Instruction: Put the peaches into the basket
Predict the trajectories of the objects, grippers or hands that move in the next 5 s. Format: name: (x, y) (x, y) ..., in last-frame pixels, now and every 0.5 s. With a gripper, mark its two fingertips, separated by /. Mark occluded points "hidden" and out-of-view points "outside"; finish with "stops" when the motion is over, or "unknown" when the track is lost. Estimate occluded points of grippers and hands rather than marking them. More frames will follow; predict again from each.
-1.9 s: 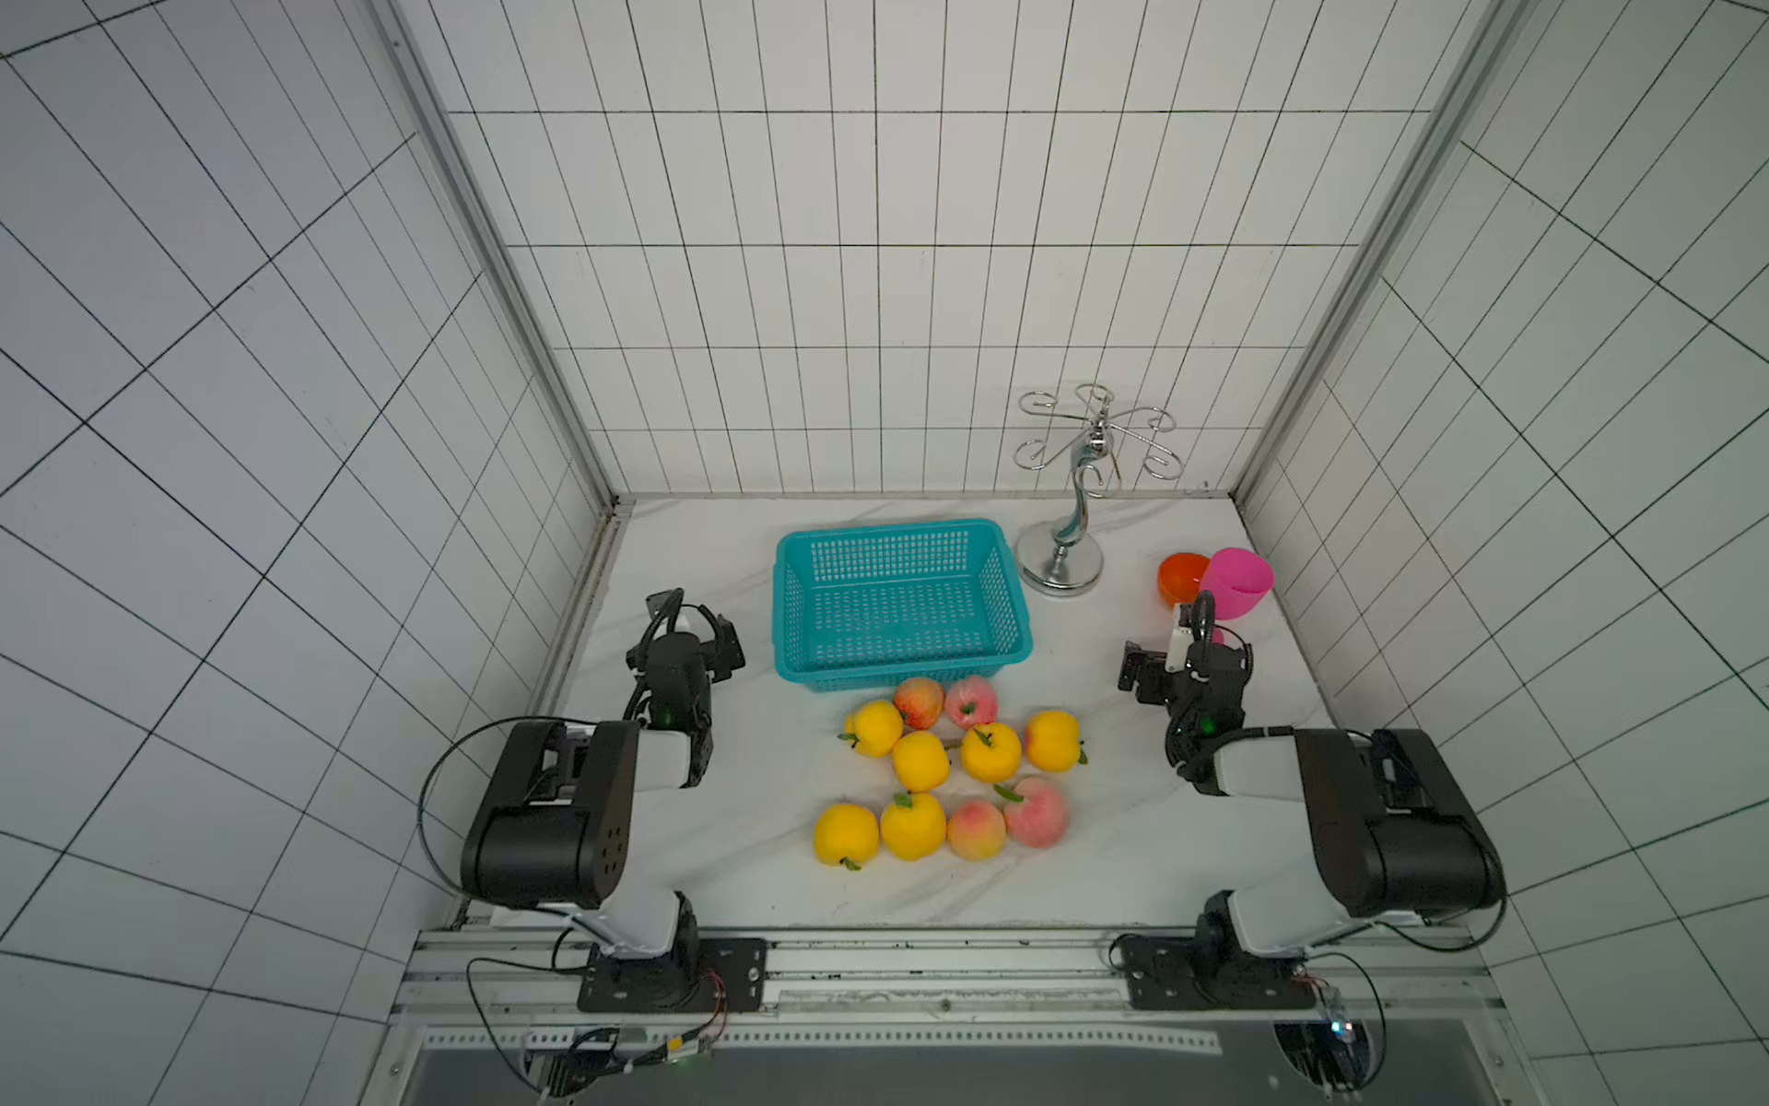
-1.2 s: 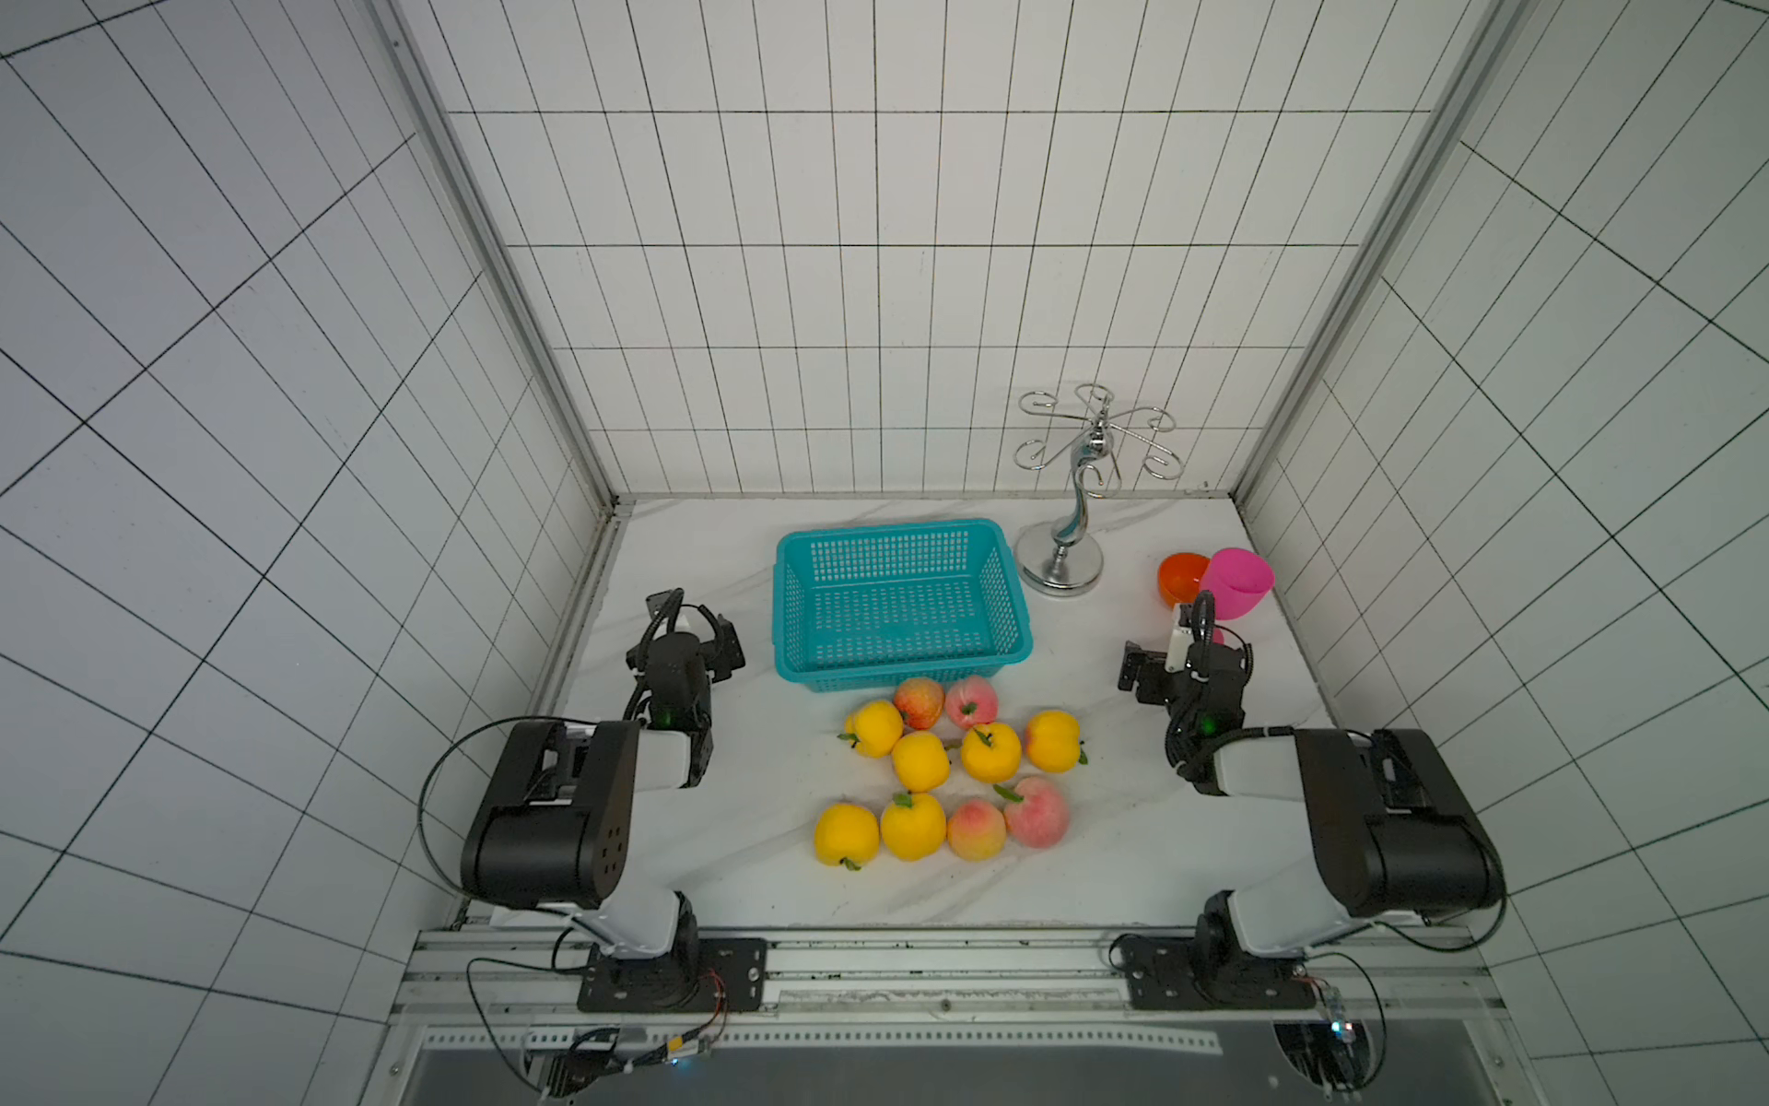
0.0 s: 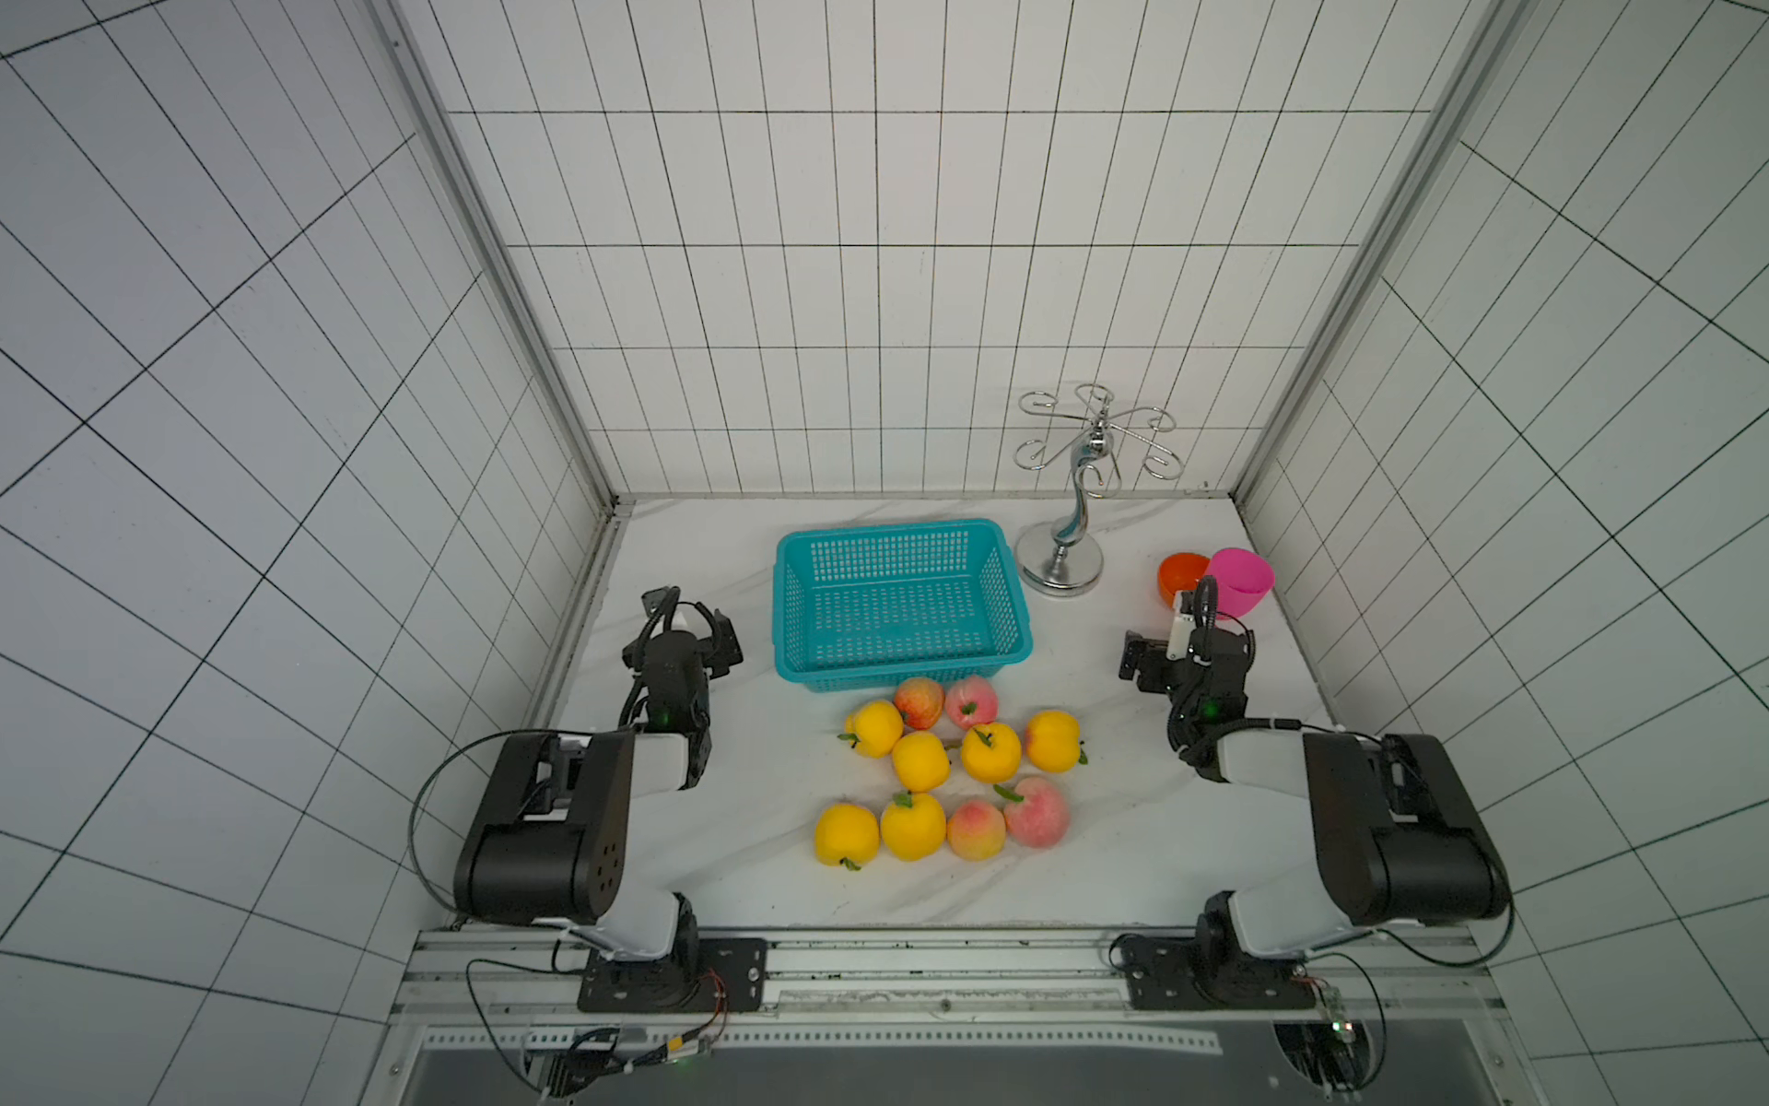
yellow peach: (1053, 741) (1053, 741) (1053, 741) (1053, 741) (1053, 741) (1053, 741) (1051, 741) (1044, 725) (1032, 679) (1020, 632) (978, 602)
left gripper: (735, 664)/(721, 622) (735, 617)/(716, 572) (792, 656)/(777, 607) (842, 716)/(831, 666) (874, 737)/(863, 685) (889, 749)/(879, 696) (882, 747)/(873, 693) (877, 742)/(865, 689) (869, 735)/(858, 683) (862, 729)/(851, 676) (860, 722)/(849, 671)
right gripper: (1122, 677)/(1131, 636) (1139, 622)/(1150, 581) (1117, 668)/(1124, 620) (1083, 728)/(1086, 676) (1061, 736)/(1064, 686) (1040, 743)/(1046, 694) (1031, 747)/(1047, 705) (1026, 731)/(1056, 702) (1013, 686)/(1047, 658) (999, 640)/(1039, 614) (956, 609)/(999, 588)

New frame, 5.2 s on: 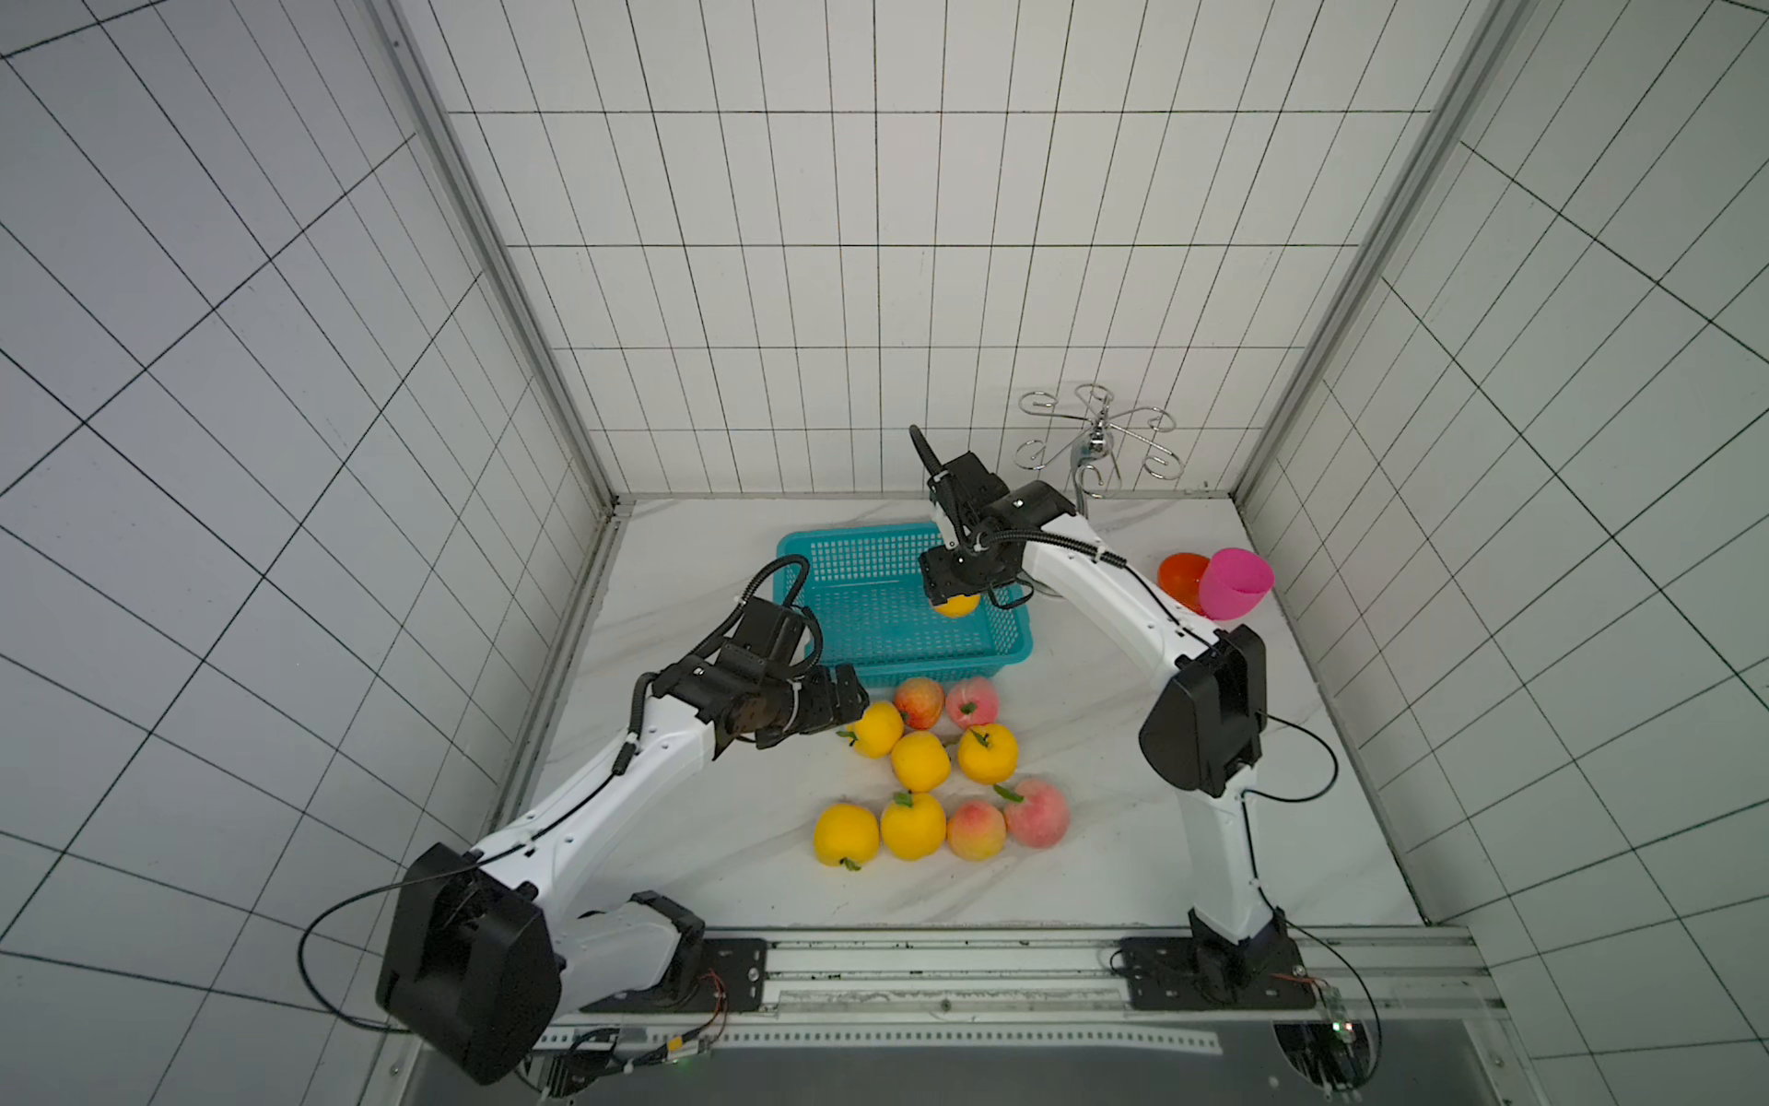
left gripper: (860, 719)/(849, 669) (849, 713)/(837, 666) (835, 708)/(821, 661) (828, 713)/(814, 664) (826, 721)/(812, 674) (828, 740)/(815, 690) (851, 792)/(843, 737) (866, 817)/(857, 760) (875, 829)/(840, 791) (878, 836)/(822, 813) (877, 837)/(815, 823)
right gripper: (932, 597)/(976, 578) (926, 592)/(970, 575) (932, 606)/(976, 586) (934, 609)/(981, 591) (936, 611)/(984, 591) (932, 604)/(977, 578) (943, 639)/(960, 598) (993, 722)/(980, 680) (1031, 782)/(1000, 742) (1037, 799)/(1000, 761) (1029, 795)/(994, 757)

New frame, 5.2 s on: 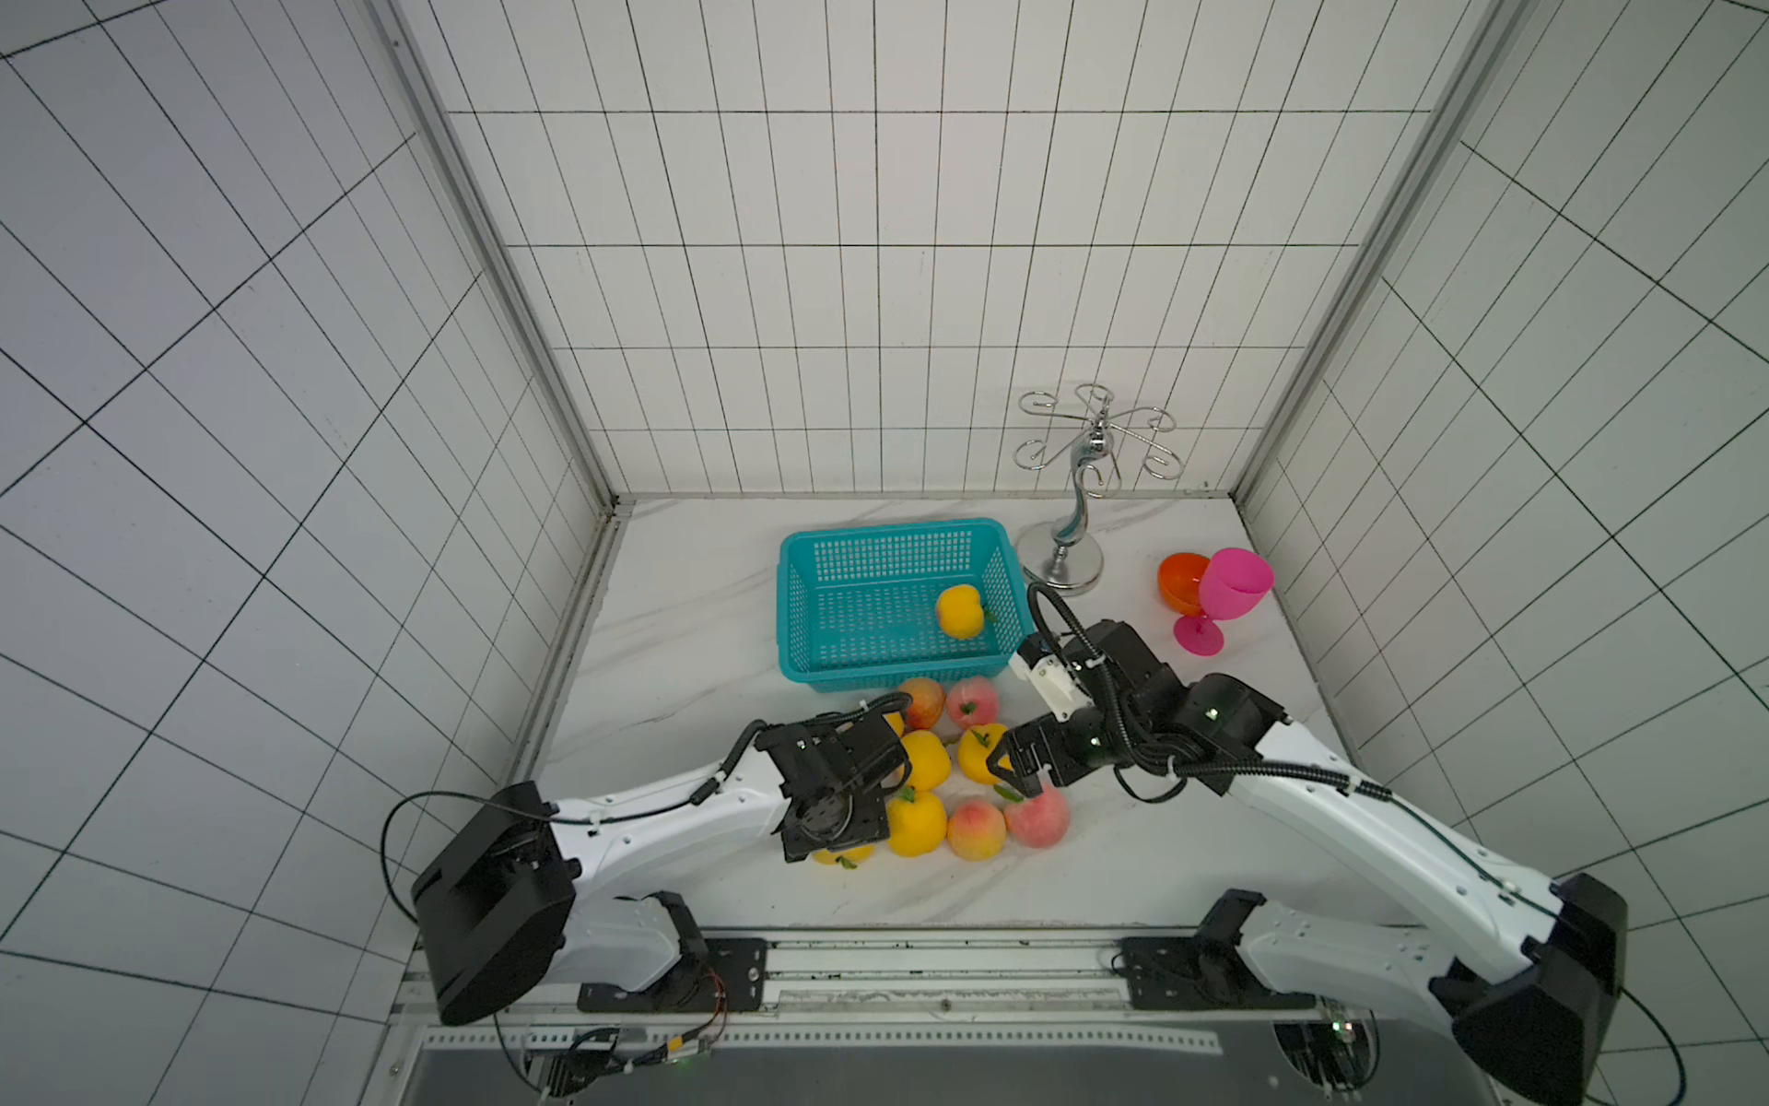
yellow peach: (843, 832) (843, 761) (843, 681) (850, 605) (855, 578) (842, 584) stops
left gripper: (876, 838)/(813, 827) (876, 765)/(813, 756) (875, 682)/(813, 676) (879, 603)/(820, 601) (882, 577)/(828, 575) (870, 582)/(817, 581) stops
right gripper: (1025, 794)/(992, 755) (1032, 761)/(994, 722) (1035, 728)/(993, 689) (1034, 702)/(990, 665) (1033, 692)/(990, 656) (1032, 685)/(992, 652) (1034, 681)/(994, 650) (1040, 677)/(1000, 646) (1049, 670)/(1010, 641) (1060, 665)/(1021, 635) (1074, 672)/(1034, 638)

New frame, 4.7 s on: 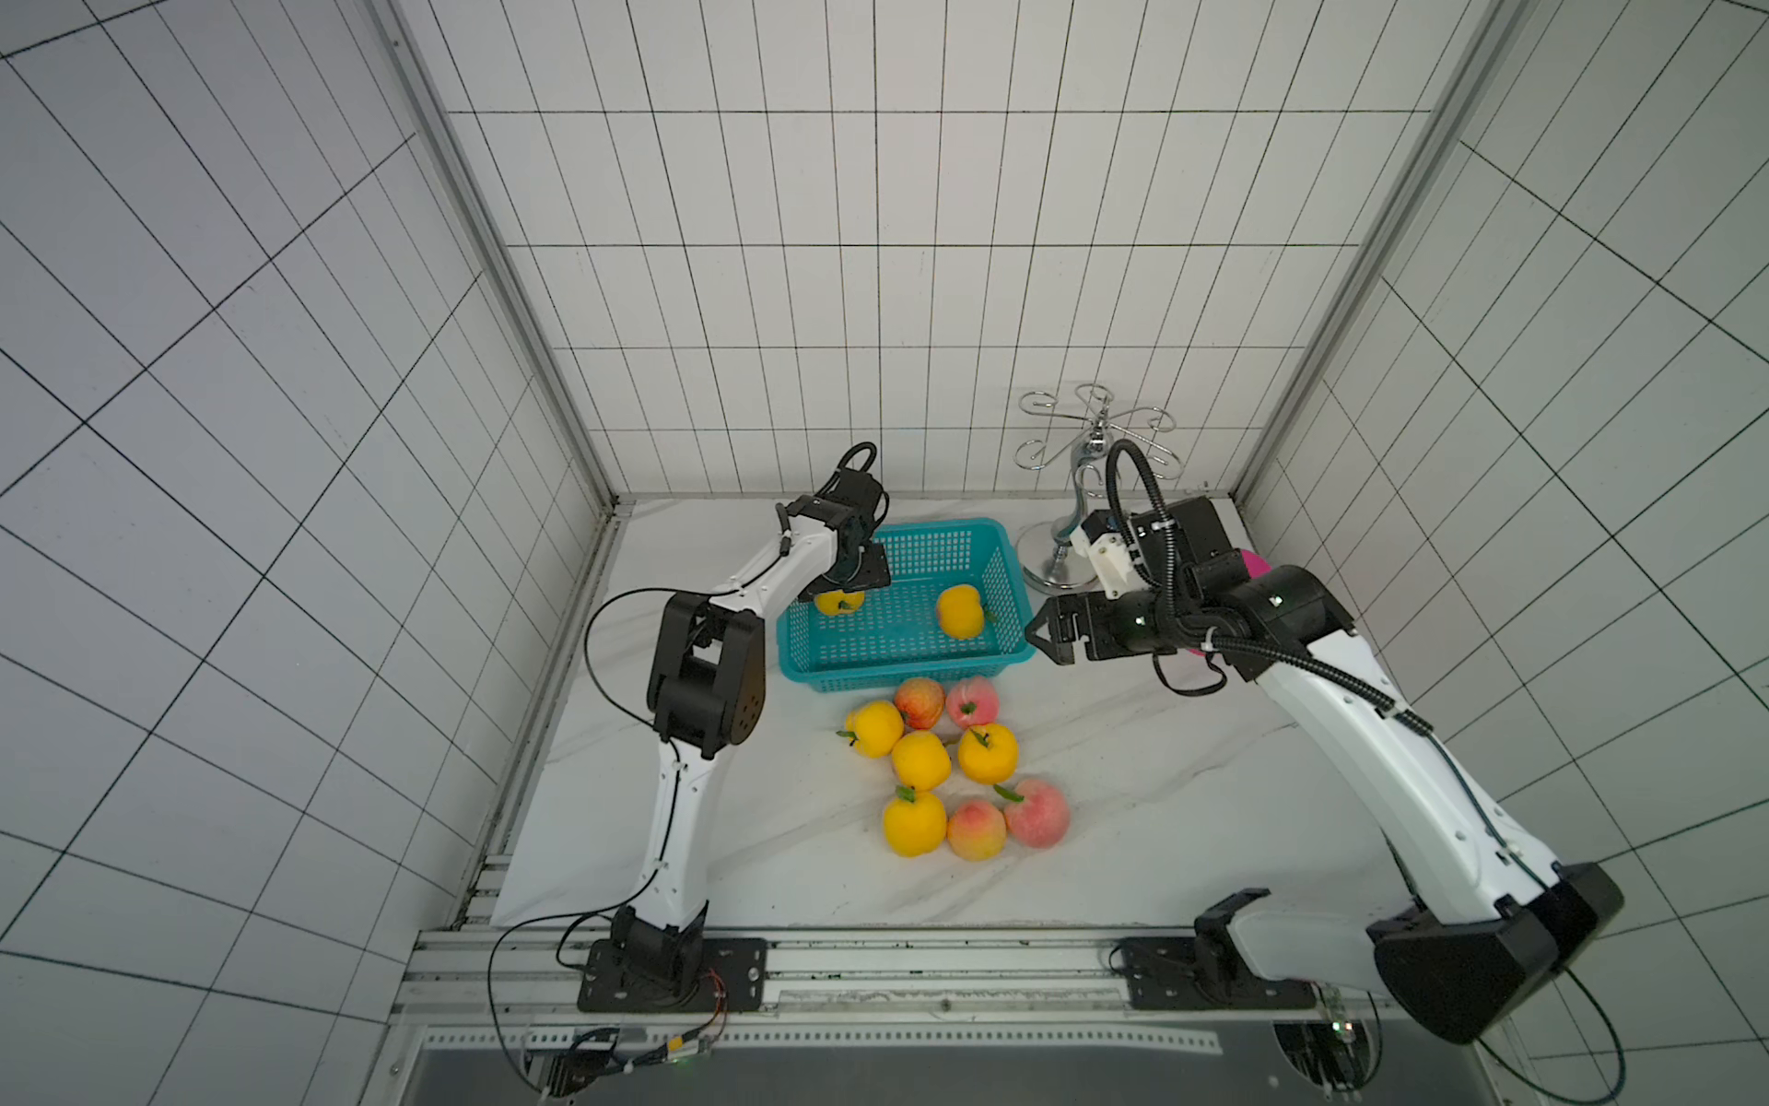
pink peach: (1036, 813) (1036, 813) (1036, 813) (1036, 813) (1036, 813) (1036, 813) (1036, 813) (1038, 813) (1042, 809) (1048, 799) (1028, 713)
left gripper: (882, 583)/(810, 586) (874, 575)/(804, 575) (926, 661)/(884, 625) (909, 729)/(891, 684) (901, 760)/(894, 706) (886, 792)/(883, 734) (876, 789)/(874, 731) stops
right gripper: (1064, 664)/(1025, 633) (1081, 677)/(1039, 641) (1106, 730)/(1061, 691) (1087, 760)/(1046, 727) (1058, 787)/(1034, 753) (1029, 805)/(1026, 755) (1016, 811)/(1029, 763) (1013, 815)/(1046, 778) (1017, 814)/(1058, 784) (1023, 805)/(1064, 774) (1003, 724)/(1048, 691)

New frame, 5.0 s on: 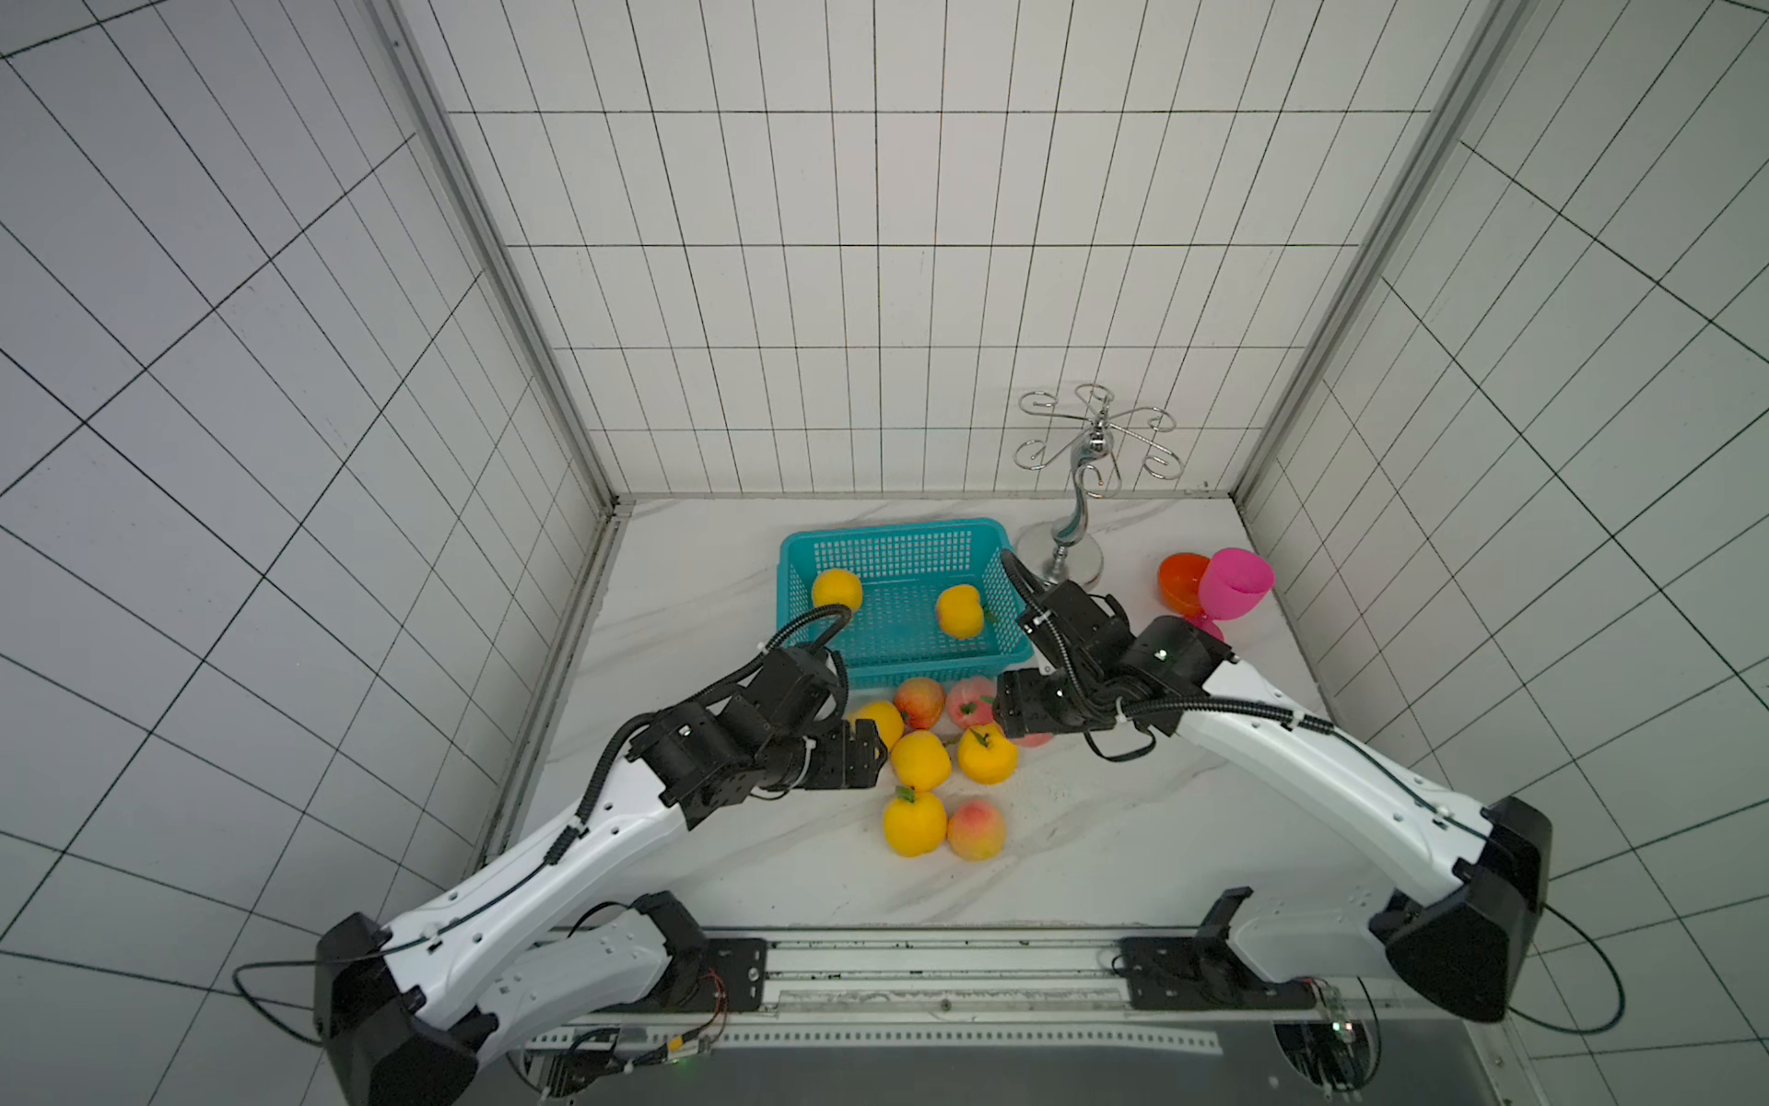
pink peach: (1028, 713) (973, 650) (934, 606) (929, 597) (924, 588) stops
left gripper: (874, 782)/(868, 724) (865, 769)/(857, 711) (860, 733)/(851, 675) (861, 701)/(853, 647) (862, 670)/(854, 619) (859, 662)/(849, 611) (857, 663)/(844, 611) (859, 664)/(845, 613) (860, 664)/(846, 614) (857, 666)/(844, 616) (846, 688)/(834, 637)
right gripper: (1003, 724)/(1048, 691) (948, 661)/(992, 630) (912, 608)/(956, 589) (907, 601)/(951, 581) (902, 593)/(946, 574) (898, 597)/(943, 577) (898, 602)/(943, 582) (896, 605)/(943, 586) (893, 606)/(943, 586) (893, 603)/(940, 582) (904, 592)/(935, 561)

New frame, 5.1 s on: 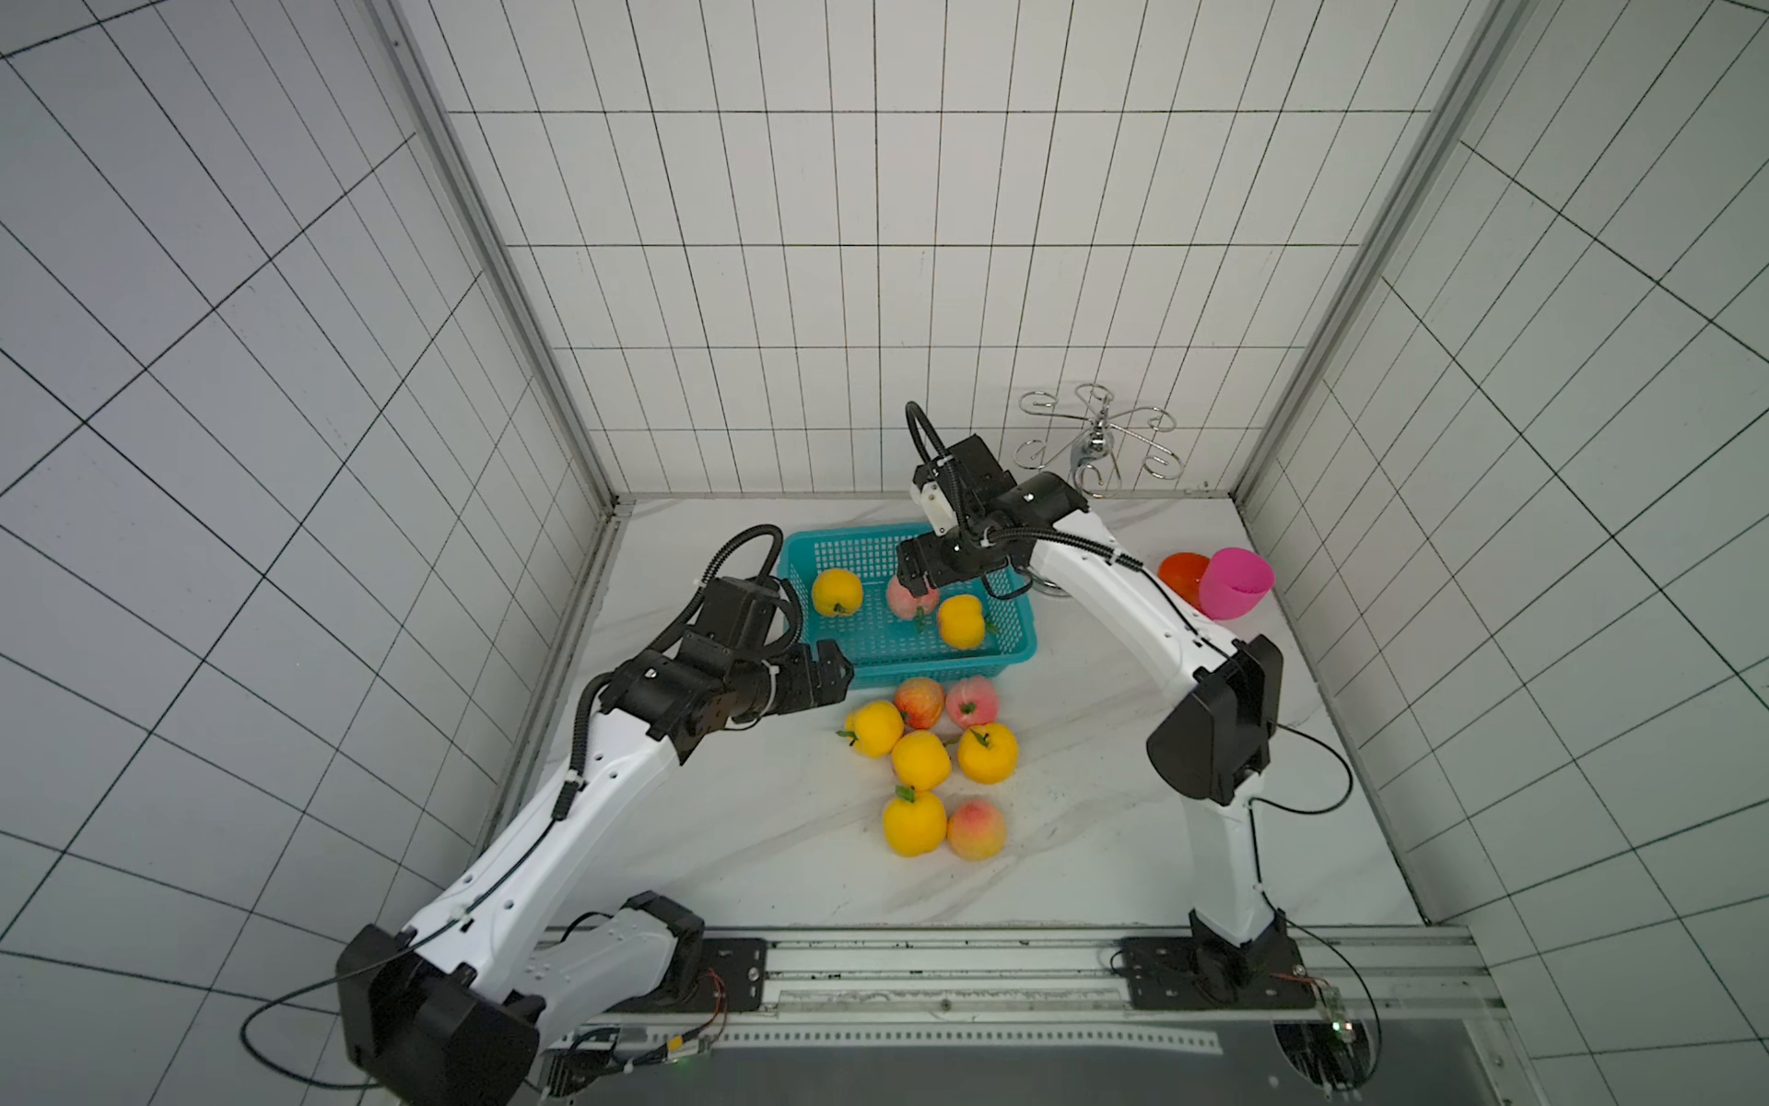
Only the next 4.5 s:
left gripper: (843, 694)/(832, 641) (854, 733)/(846, 677) (880, 746)/(871, 691) (899, 752)/(881, 704) (901, 744)/(865, 708) (903, 740)/(857, 713) (905, 736)/(848, 718) stops
right gripper: (907, 589)/(934, 556) (965, 669)/(959, 619) (1024, 761)/(1013, 705) (1060, 809)/(1031, 754) (1078, 832)/(1031, 780) (1078, 828)/(1031, 776) (1078, 822)/(1031, 772) (1080, 818)/(1033, 768) (1088, 816)/(1040, 766) (1100, 821)/(1048, 769)

